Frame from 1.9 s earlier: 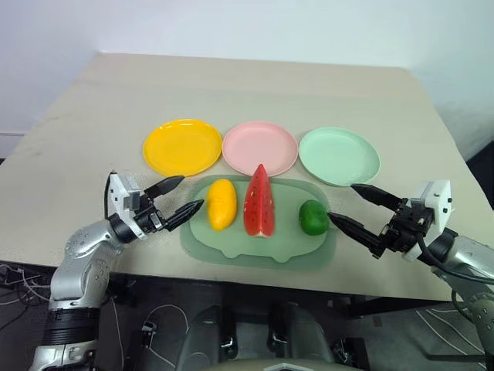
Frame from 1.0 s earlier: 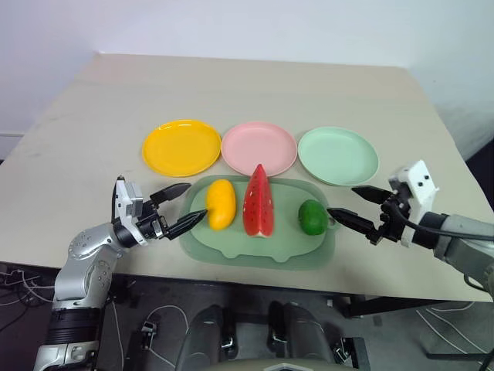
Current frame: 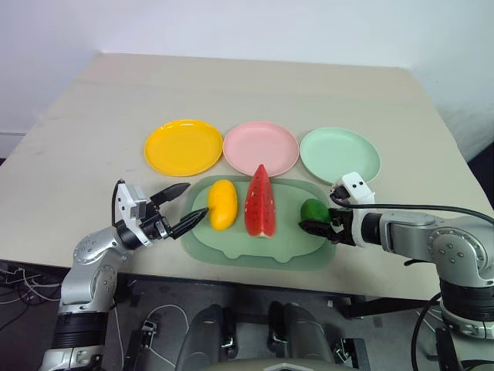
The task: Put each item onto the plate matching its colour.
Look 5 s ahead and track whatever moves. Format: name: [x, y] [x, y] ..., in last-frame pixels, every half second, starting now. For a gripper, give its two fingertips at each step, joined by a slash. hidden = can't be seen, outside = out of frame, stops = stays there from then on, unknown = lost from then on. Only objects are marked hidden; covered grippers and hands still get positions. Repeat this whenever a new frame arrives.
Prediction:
green lime: [315, 215] [332, 148] [341, 148] [325, 150] [325, 149] [325, 148] [325, 148] [325, 148] [325, 148] hidden [318, 148]
red watermelon slice: [259, 204] [257, 205] [254, 205] [254, 205] [254, 205] [254, 205] [258, 209] [260, 188] [260, 152] [255, 141] [244, 141]
yellow mango: [222, 204] [220, 205] [216, 206] [216, 206] [216, 206] [216, 206] [216, 206] [216, 206] [216, 206] [215, 206] [211, 207]
left gripper: [190, 184]/[209, 208] [191, 179]/[211, 202] [191, 177]/[212, 200] [187, 174]/[209, 197] [182, 179]/[204, 202] [185, 179]/[205, 203] [187, 180]/[207, 203] [188, 179]/[210, 202] [190, 178]/[212, 201] [189, 177]/[212, 200] [185, 182]/[208, 204]
right gripper: [313, 209]/[299, 224] [331, 145]/[313, 158] [337, 145]/[323, 155] [357, 138]/[333, 146] [303, 153]/[290, 158] [258, 184]/[250, 186] [254, 206]/[246, 208] [257, 190]/[249, 192] [258, 155]/[250, 157] [254, 142]/[246, 144] [248, 131]/[240, 131]

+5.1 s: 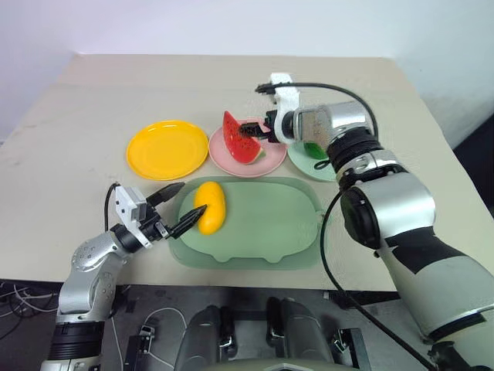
green lime: [318, 148] [318, 148] [326, 149] [326, 149] [330, 150] [333, 151] stops
red watermelon slice: [242, 141] [242, 142] [251, 143] [251, 143] [255, 143] [257, 143] stops
yellow mango: [210, 207] [210, 207] [218, 206] [218, 206] [221, 207] [236, 208] [290, 199] [300, 192] [310, 185] [313, 185] [314, 187]
left gripper: [184, 183]/[207, 205] [174, 185]/[196, 205] [176, 183]/[202, 199] [181, 189]/[206, 201] [193, 185]/[216, 196] [211, 195]/[232, 203] [250, 173]/[275, 178] [256, 166]/[278, 183] [262, 159]/[280, 188] [282, 164]/[298, 194] [296, 171]/[311, 200]
right gripper: [247, 128]/[239, 129] [287, 125]/[267, 146] [297, 144]/[282, 179] [298, 157]/[284, 190] [301, 158]/[285, 190] [304, 155]/[288, 187] [309, 155]/[292, 186] [324, 163]/[306, 194] [338, 170]/[320, 201] [343, 172]/[323, 202] [348, 172]/[326, 200]

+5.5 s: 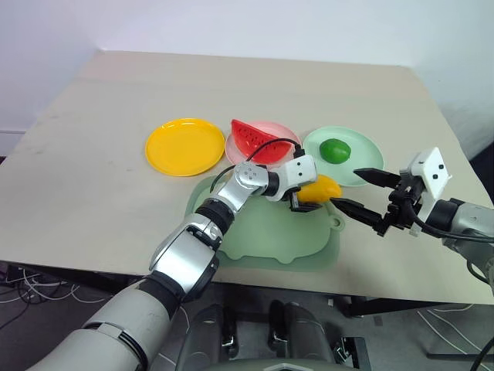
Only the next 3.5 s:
yellow mango: [316, 189] [317, 189] [274, 152] [223, 142] [181, 136] [184, 140] [187, 143] [188, 146]
left gripper: [309, 178]/[323, 206] [310, 178]/[321, 205] [267, 150]/[286, 166] [217, 144]/[237, 152] [174, 140]/[195, 142] [166, 144]/[189, 151] [158, 148]/[183, 159] [153, 156]/[178, 172]
right gripper: [353, 171]/[330, 199] [355, 170]/[331, 199] [350, 171]/[327, 199] [346, 168]/[325, 196] [343, 165]/[323, 193] [342, 165]/[322, 194] [342, 166]/[322, 194] [338, 168]/[318, 196]

